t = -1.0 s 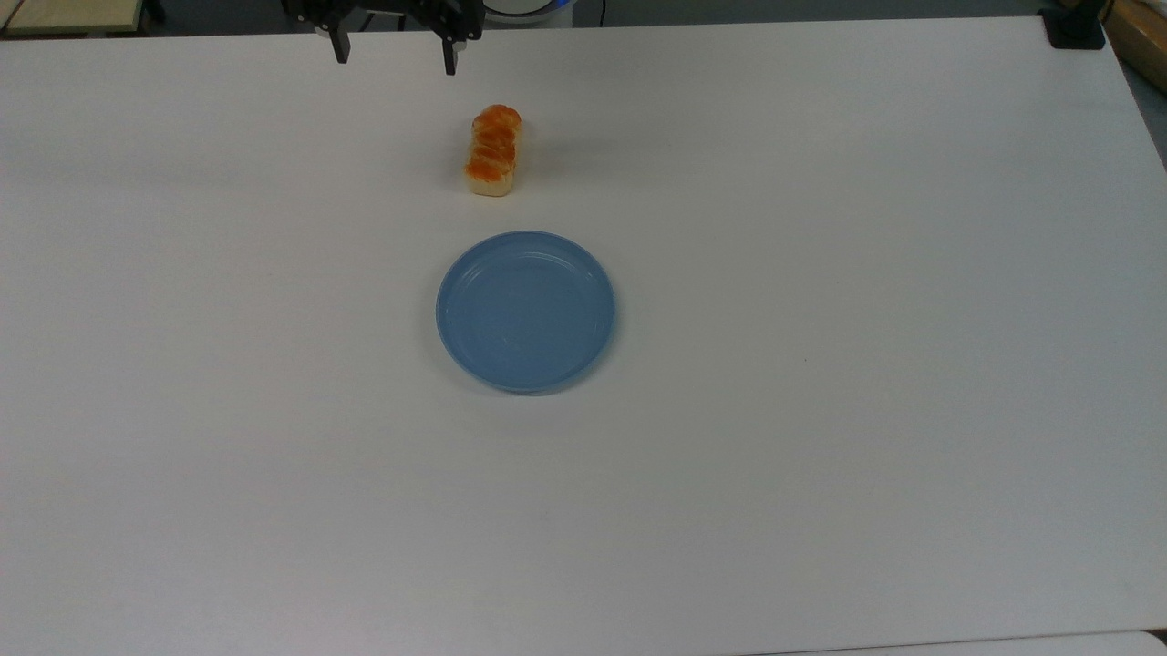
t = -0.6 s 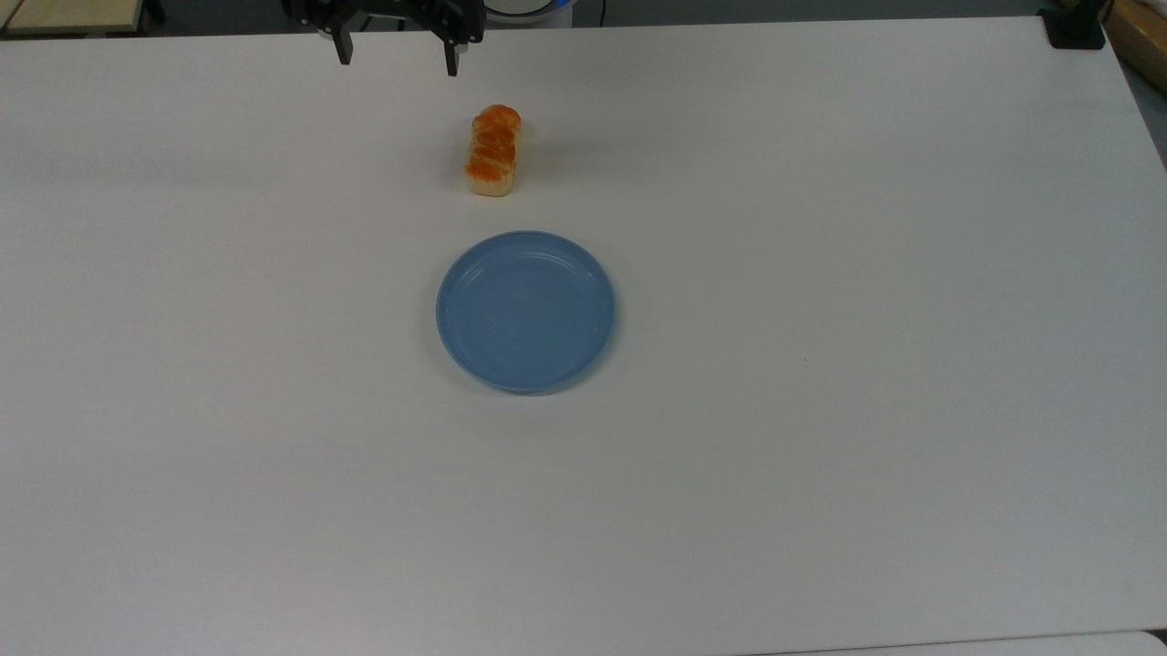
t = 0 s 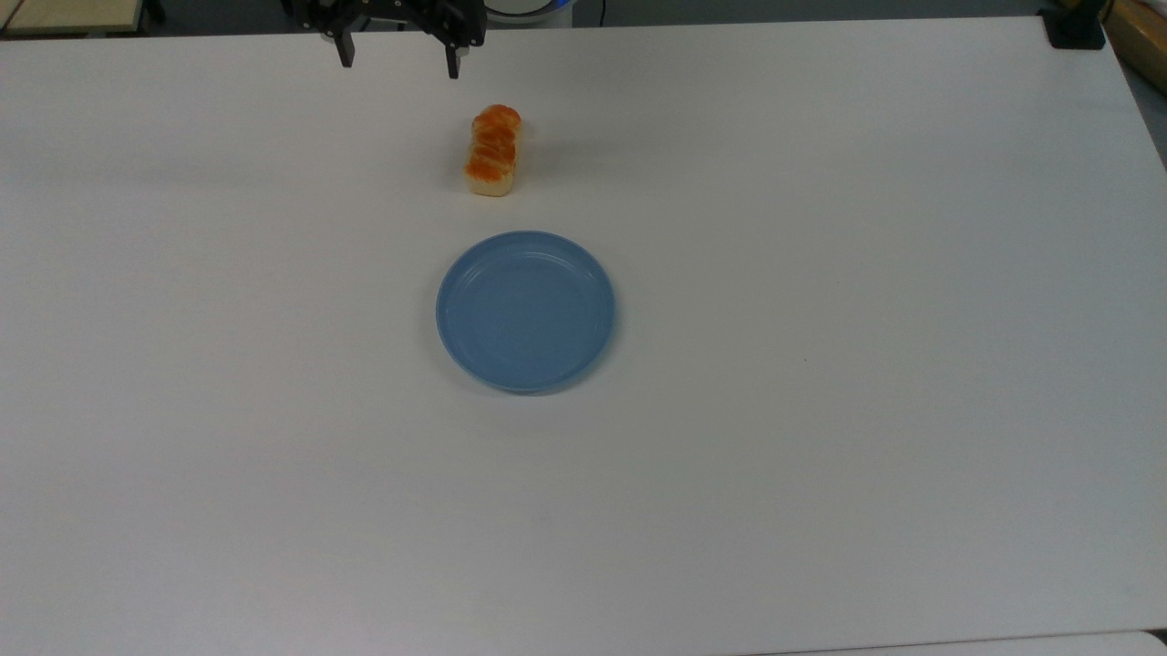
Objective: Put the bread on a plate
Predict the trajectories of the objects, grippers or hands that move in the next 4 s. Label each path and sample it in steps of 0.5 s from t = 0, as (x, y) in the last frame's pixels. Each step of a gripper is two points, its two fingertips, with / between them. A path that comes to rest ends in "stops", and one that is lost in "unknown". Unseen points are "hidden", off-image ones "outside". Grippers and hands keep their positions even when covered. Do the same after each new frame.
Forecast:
golden bread loaf: (492, 149) (492, 149) (492, 149) (495, 151) (504, 152) (514, 178) (516, 258) (517, 319) (520, 326)
gripper: (364, 73)/(456, 82) (420, 83)/(503, 87) (458, 117)/(531, 117) (462, 150)/(524, 153) (484, 157)/(507, 159) (512, 168)/(532, 170) (510, 266)/(536, 271) (471, 270)/(546, 291) (419, 126)/(506, 149)

